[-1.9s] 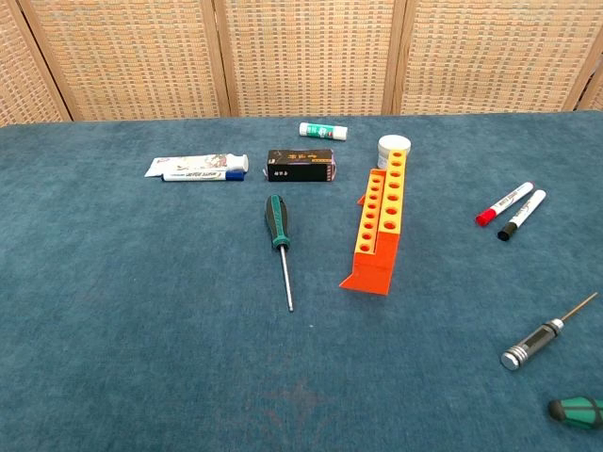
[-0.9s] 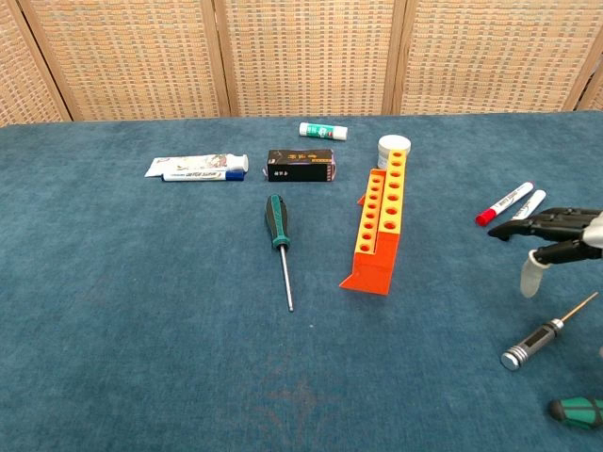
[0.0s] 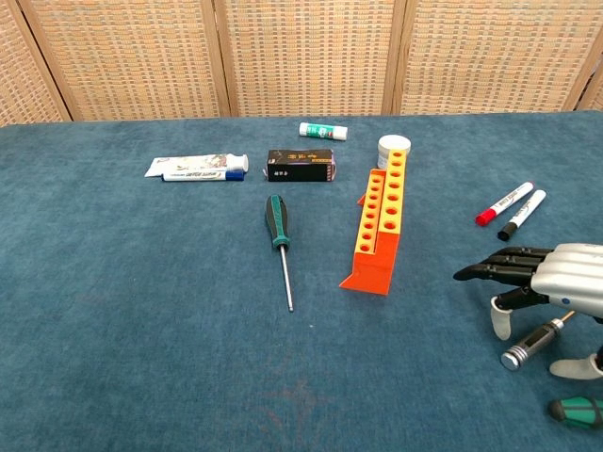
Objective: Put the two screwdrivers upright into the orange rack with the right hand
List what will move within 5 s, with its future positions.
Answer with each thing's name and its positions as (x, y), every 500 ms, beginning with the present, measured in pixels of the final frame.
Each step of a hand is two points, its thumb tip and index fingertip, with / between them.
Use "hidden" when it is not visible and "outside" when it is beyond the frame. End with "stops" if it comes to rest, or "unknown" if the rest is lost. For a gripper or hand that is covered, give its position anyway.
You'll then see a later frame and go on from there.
gray metal-handled screwdriver: (541, 338) (541, 338) (544, 339) (547, 256) (504, 128) (440, 94) (412, 105) (397, 114) (394, 121) (389, 125) (394, 141)
right robot hand: (553, 368)/(504, 337) (542, 365)/(509, 344) (537, 360)/(521, 342) (543, 271)/(529, 241) (500, 115)/(493, 92) (434, 69)/(434, 50) (403, 81)/(412, 55) (389, 89)/(399, 62) (385, 95)/(396, 68) (380, 99)/(391, 73) (385, 119)/(394, 90)

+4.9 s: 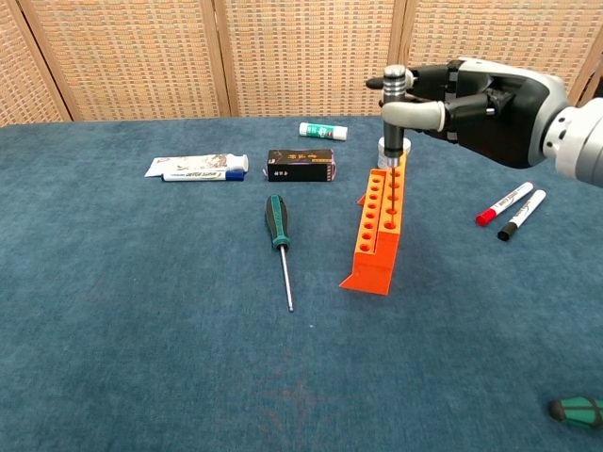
gray metal-handled screwdriver: (394, 135) (395, 167) (397, 195) (397, 201) (397, 205) (394, 210) stops
right robot hand: (384, 112)/(394, 84) (389, 145)/(397, 115) (392, 173)/(399, 142) (392, 182)/(398, 149) (391, 186)/(393, 159) (393, 192)/(381, 172) (402, 185)/(372, 144) (468, 194)/(428, 106) (601, 285)/(563, 233) (601, 394)/(595, 341) (601, 431)/(594, 385)

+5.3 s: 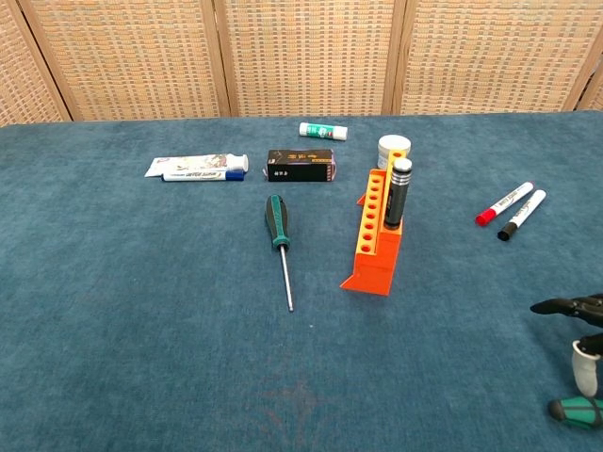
green screwdriver with black end cap: (592, 412) (591, 411) (595, 415) (586, 337) (584, 107) (512, 15) (425, 30) (392, 53) (399, 66) (408, 75) (410, 90)
right robot hand: (601, 438)/(590, 395) (601, 434)/(592, 395) (601, 436)/(594, 400) (594, 361)/(572, 323) (588, 105)/(583, 84) (512, 0)/(520, 0) (421, 11)/(431, 0) (387, 37)/(398, 16) (392, 59)/(403, 38) (401, 72)/(412, 51) (402, 86)/(413, 64)

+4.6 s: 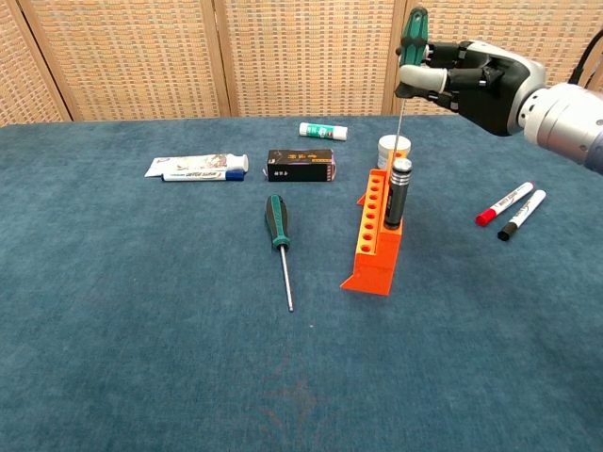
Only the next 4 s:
green screwdriver with black end cap: (409, 77) (410, 93) (412, 125) (407, 151) (400, 171) stops
right robot hand: (401, 74)/(413, 53) (402, 89)/(413, 67) (405, 124)/(407, 101) (404, 153)/(400, 128) (401, 176)/(395, 147) (399, 184)/(388, 155) (397, 180)/(379, 160) (399, 176)/(372, 126) (437, 162)/(406, 85)

